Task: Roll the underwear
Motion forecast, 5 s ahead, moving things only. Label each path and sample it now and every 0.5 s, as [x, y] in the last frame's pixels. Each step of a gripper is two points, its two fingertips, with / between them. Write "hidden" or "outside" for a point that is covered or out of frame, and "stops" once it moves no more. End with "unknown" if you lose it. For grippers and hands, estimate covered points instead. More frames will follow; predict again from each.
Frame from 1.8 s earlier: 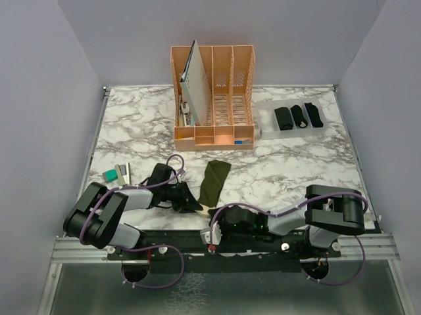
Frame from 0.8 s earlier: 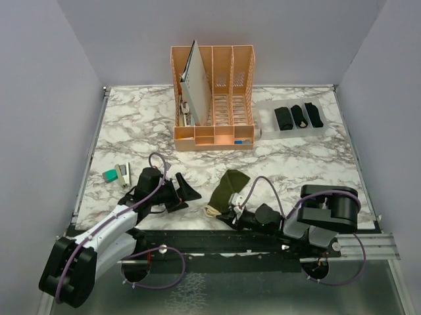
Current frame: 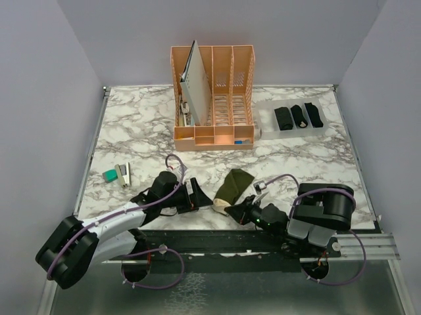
olive green underwear: [233, 190] [236, 190] [238, 189] [242, 188] [231, 185] [208, 186] [203, 186] stops
robot's left gripper: [199, 207]/[212, 202] [206, 202]/[219, 200] [215, 200]/[224, 199] [223, 198]/[226, 197] [214, 195]/[217, 194] [188, 202]/[190, 200] [188, 203]/[190, 201] [190, 207]/[193, 205] [189, 208]/[192, 206] [189, 208]/[192, 207] [184, 213]/[194, 204]
robot's right gripper: [226, 207]/[227, 207] [229, 206]/[230, 206] [231, 204]/[232, 205] [231, 203]/[233, 204] [233, 200]/[243, 196] [215, 209]/[217, 197] [203, 223]/[200, 213] [199, 219]/[197, 210] [199, 216]/[197, 209] [197, 213]/[196, 210] [198, 210]/[198, 207]

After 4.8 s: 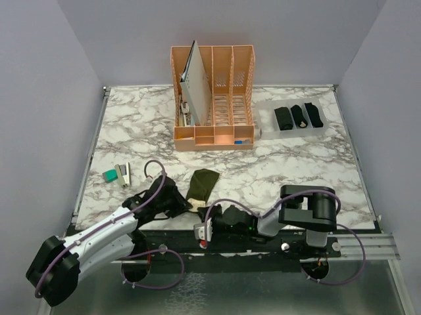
olive green underwear: [202, 188] [205, 190] [207, 192] [208, 193] [206, 194] [205, 194] [205, 194] [207, 194] [210, 194] stops
robot's left gripper: [188, 209]/[192, 206] [183, 213]/[195, 202] [188, 209]/[193, 204] [189, 208]/[194, 203] [189, 207]/[189, 207] [190, 206]/[190, 206] [189, 207]/[190, 207] [184, 207]/[195, 197] [185, 206]/[197, 197] [188, 208]/[198, 201] [191, 205]/[202, 198]
robot's right gripper: [197, 211]/[197, 208] [199, 212]/[199, 209] [200, 214]/[201, 212] [201, 216]/[201, 214] [203, 225]/[203, 208] [198, 219]/[197, 209] [201, 213]/[201, 212] [204, 214]/[204, 213] [206, 209]/[207, 209] [209, 204]/[209, 204] [210, 203]/[211, 203]

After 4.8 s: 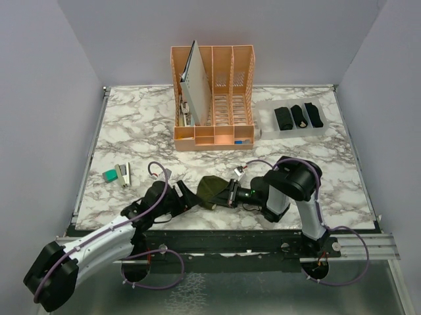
robot's left gripper: [190, 206]/[201, 199] [192, 203]/[200, 197] [196, 199]/[200, 196] [197, 197]/[200, 195] [197, 197]/[199, 195] [198, 198]/[200, 196] [198, 199]/[201, 197] [198, 199]/[201, 198] [198, 199]/[201, 198] [197, 199]/[200, 198] [193, 202]/[201, 198]
robot's right gripper: [210, 203]/[211, 204] [210, 203]/[211, 203] [209, 202]/[210, 203] [209, 203]/[214, 203] [219, 203]/[227, 197] [235, 186]/[247, 177] [210, 213]/[213, 197] [203, 213]/[204, 200] [209, 214]/[212, 202] [210, 209]/[211, 207] [208, 210]/[209, 208]

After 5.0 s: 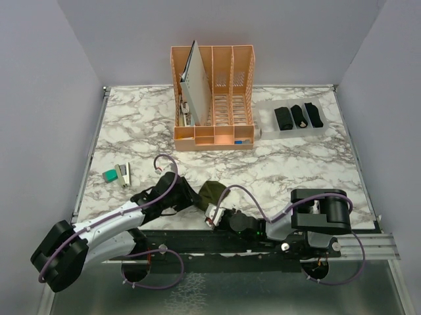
robot's left gripper: [193, 202]/[201, 198] [190, 201]/[203, 194] [189, 199]/[202, 192] [192, 201]/[205, 195] [197, 199]/[209, 192] [206, 196]/[210, 193] [205, 198]/[208, 196] [202, 200]/[205, 197] [200, 200]/[203, 198] [198, 201]/[201, 198] [189, 203]/[202, 191]
robot's right gripper: [208, 210]/[209, 208] [209, 212]/[210, 210] [212, 208]/[213, 207] [214, 205]/[215, 204] [215, 204]/[216, 204] [216, 205]/[217, 204] [212, 208]/[217, 196] [208, 219]/[210, 205] [204, 213]/[208, 199] [202, 208]/[204, 203] [204, 210]/[206, 206]

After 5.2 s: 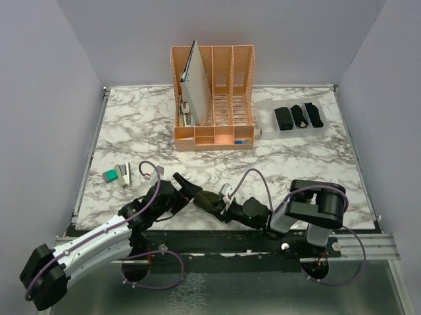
robot's left gripper: [188, 200]/[201, 188] [191, 202]/[204, 192] [199, 198]/[209, 192] [205, 195]/[208, 193] [205, 196]/[208, 194] [205, 196]/[208, 193] [199, 198]/[205, 193] [195, 198]/[206, 190] [207, 194]/[210, 191] [204, 198]/[207, 196] [203, 199]/[206, 197]
robot's right gripper: [206, 208]/[208, 205] [211, 203]/[213, 201] [211, 203]/[213, 201] [210, 204]/[215, 199] [208, 210]/[215, 194] [207, 210]/[212, 196] [208, 204]/[210, 199] [209, 202]/[211, 199] [212, 202]/[215, 200] [211, 202]/[216, 189] [207, 218]/[211, 201]

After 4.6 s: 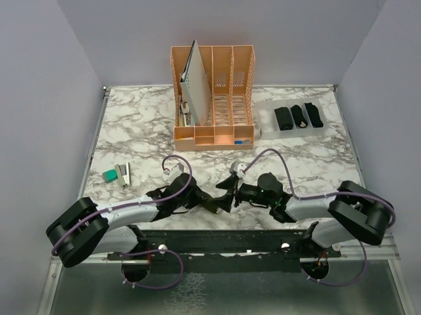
olive green underwear: [209, 203] [207, 203] [207, 203] [209, 204] [209, 207] hidden hidden hidden [262, 123] [261, 120] hidden
robot's left gripper: [204, 198]/[207, 196] [203, 199]/[205, 197] [200, 200]/[203, 197] [195, 201]/[208, 191] [204, 198]/[206, 197] [205, 198]/[207, 196] [204, 198]/[206, 197] [188, 198]/[204, 187] [179, 194]/[194, 182] [179, 196]/[196, 186] [179, 196]/[197, 187]
robot's right gripper: [210, 201]/[215, 187] [206, 218]/[209, 202] [207, 207]/[208, 203] [209, 206]/[211, 202] [208, 211]/[210, 205] [199, 215]/[207, 194] [204, 207]/[209, 200] [217, 198]/[220, 193] [250, 144]/[256, 143] [264, 118]/[269, 118] [266, 119]/[271, 118]

